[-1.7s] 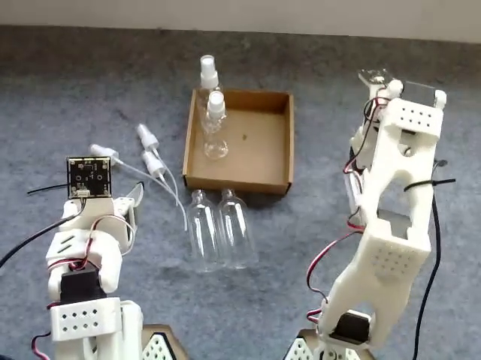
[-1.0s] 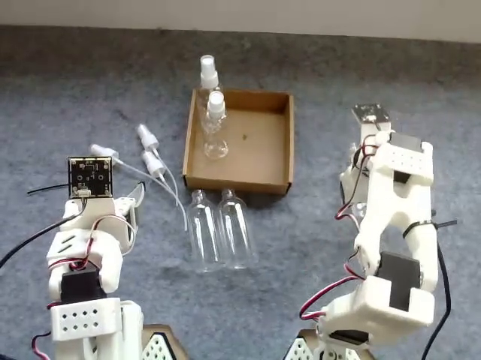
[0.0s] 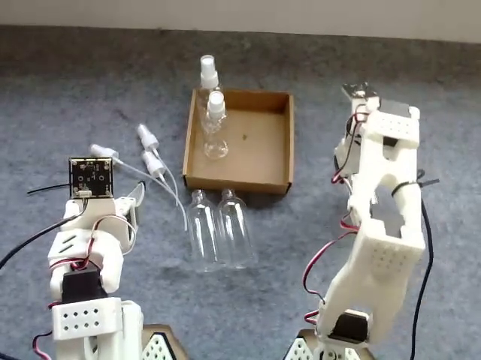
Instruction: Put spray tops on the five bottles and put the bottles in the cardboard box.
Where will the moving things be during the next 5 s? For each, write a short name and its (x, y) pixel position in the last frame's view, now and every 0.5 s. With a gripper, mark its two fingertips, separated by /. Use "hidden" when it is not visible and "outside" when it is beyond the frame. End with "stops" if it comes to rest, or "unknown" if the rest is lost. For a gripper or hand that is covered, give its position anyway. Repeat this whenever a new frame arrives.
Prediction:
clear plastic bottle: (361, 189) (363, 187) (365, 186) (365, 179) (365, 168) (300, 143) (252, 142) (235, 149) (236, 154) (240, 163) (262, 181)
left gripper: (97, 178)/(143, 182) (97, 178)/(143, 182) (97, 178)/(143, 182) (97, 178)/(143, 182) (96, 177)/(143, 181) (99, 170)/(147, 177) (135, 166)/(185, 184) (162, 165)/(213, 190) (164, 166)/(215, 191) (149, 166)/(202, 184) (87, 160)/(153, 166)
right gripper: (343, 178)/(379, 184) (345, 174)/(379, 180) (346, 170)/(380, 176) (345, 165)/(381, 170) (342, 160)/(383, 162) (274, 137)/(315, 128) (222, 134)/(264, 119) (203, 141)/(244, 124) (206, 146)/(244, 130) (214, 159)/(251, 144) (239, 183)/(273, 170)

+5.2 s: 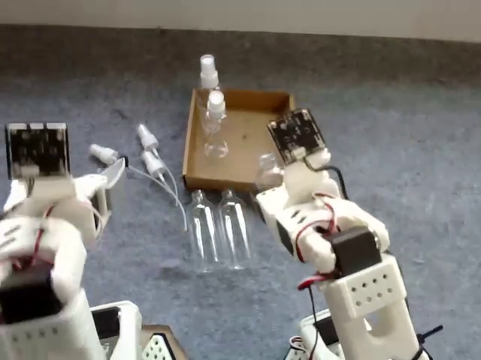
clear plastic bottle: (274, 188) (276, 201) (278, 213) (280, 223) (280, 223) (257, 224) (233, 225) (216, 229) (245, 223) (246, 219) (246, 219)
white spray top with tube: (116, 160) (116, 160) (116, 160) (115, 161) (111, 165) (106, 156) (101, 147) (92, 133) (153, 119) (222, 106) (228, 117)
left gripper: (54, 156)/(125, 157) (62, 156)/(122, 153) (71, 156)/(118, 148) (81, 156)/(115, 146) (98, 157)/(114, 153) (92, 143)/(113, 139) (86, 129)/(112, 125) (77, 115)/(108, 109) (135, 100)/(171, 97) (207, 83)/(240, 88) (216, 92)/(247, 100)
right gripper: (252, 194)/(285, 182) (256, 206)/(288, 194) (260, 217)/(291, 205) (263, 227)/(294, 214) (263, 227)/(294, 214) (237, 227)/(266, 211) (211, 227)/(239, 208) (192, 233)/(219, 210) (216, 223)/(252, 197) (217, 210)/(250, 187) (216, 209)/(250, 187)

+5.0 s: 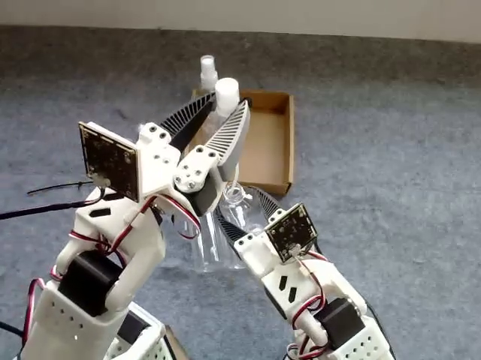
clear plastic bottle: (246, 219) (251, 215) (251, 215) (252, 215) (255, 214) (263, 211) (271, 209) (276, 204) (276, 196) (276, 188) (269, 172)
white spray top with tube: (228, 117) (231, 156) (237, 171) (241, 178) (244, 177) (252, 175) (259, 172) (265, 166) (269, 157) (273, 147) (272, 124)
left gripper: (216, 92)/(247, 100) (219, 134)/(247, 142) (221, 151)/(253, 168) (210, 149)/(253, 174) (184, 138)/(230, 158) (141, 150)/(190, 163) (98, 162)/(149, 169) (86, 171)/(136, 176) (121, 177)/(162, 186) (157, 183)/(189, 196) (204, 188)/(233, 206)
right gripper: (216, 209)/(250, 187) (224, 210)/(257, 185) (224, 210)/(258, 185) (224, 208)/(258, 185) (228, 204)/(262, 183) (237, 201)/(273, 180) (246, 198)/(283, 177) (251, 192)/(290, 173) (252, 180)/(292, 166) (253, 169)/(293, 159) (247, 149)/(287, 143)

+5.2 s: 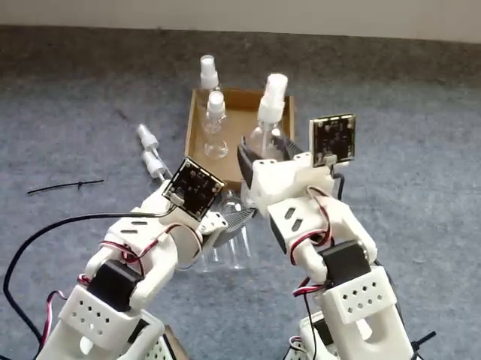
clear plastic bottle: (265, 163) (265, 175) (266, 180) (262, 178) (258, 173) (246, 164) (221, 169) (206, 177) (206, 173) (209, 166) (209, 166)
white spray top with tube: (271, 111) (270, 128) (270, 134) (266, 132) (263, 127) (249, 119) (218, 128) (202, 141) (201, 140) stops
left gripper: (227, 189)/(255, 211) (229, 191)/(257, 215) (222, 186)/(251, 206) (210, 179)/(243, 198) (156, 169)/(196, 181) (88, 168)/(134, 170) (79, 183)/(125, 181) (83, 189)/(129, 187) stops
right gripper: (242, 139)/(282, 135) (241, 156)/(281, 152) (242, 159)/(283, 155) (238, 157)/(279, 153) (236, 152)/(277, 147) (223, 144)/(264, 137) (198, 157)/(234, 144) (181, 166)/(216, 150) (182, 159)/(214, 143) (186, 149)/(216, 133) (185, 146)/(214, 129)

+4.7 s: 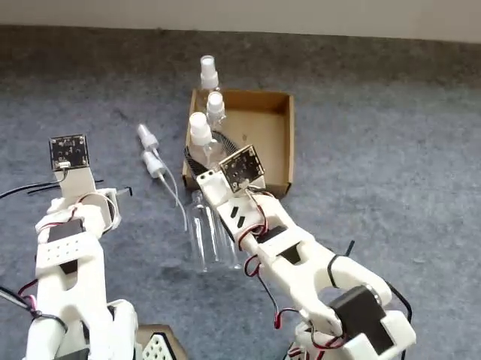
clear plastic bottle: (209, 166) (209, 166) (210, 157) (212, 152) (210, 151) (210, 152) (209, 152) stops
white spray top with tube: (201, 137) (201, 137) (206, 127) (209, 123) (209, 122) (209, 123) (208, 124) (208, 125) stops
right gripper: (186, 148)/(214, 131) (185, 145)/(213, 128) (186, 136)/(218, 121) (189, 132)/(221, 119) (189, 133)/(221, 121) (189, 133)/(221, 121) (189, 136)/(220, 124) (189, 138)/(219, 126) (189, 140)/(219, 128) stops

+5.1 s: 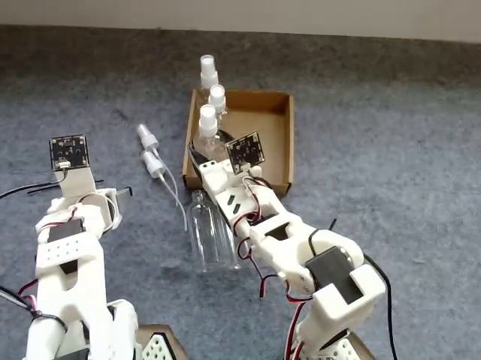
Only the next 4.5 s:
white spray top with tube: (208, 128) (208, 129) (210, 131) (215, 134) (217, 135) (218, 136) stops
right gripper: (190, 142)/(219, 130) (191, 143)/(220, 131) (192, 146)/(222, 133) (195, 147)/(227, 135) (198, 149)/(229, 135) (198, 150)/(233, 135) (198, 151)/(238, 134) (198, 152)/(244, 133) (194, 143)/(243, 122) (185, 134)/(241, 110)

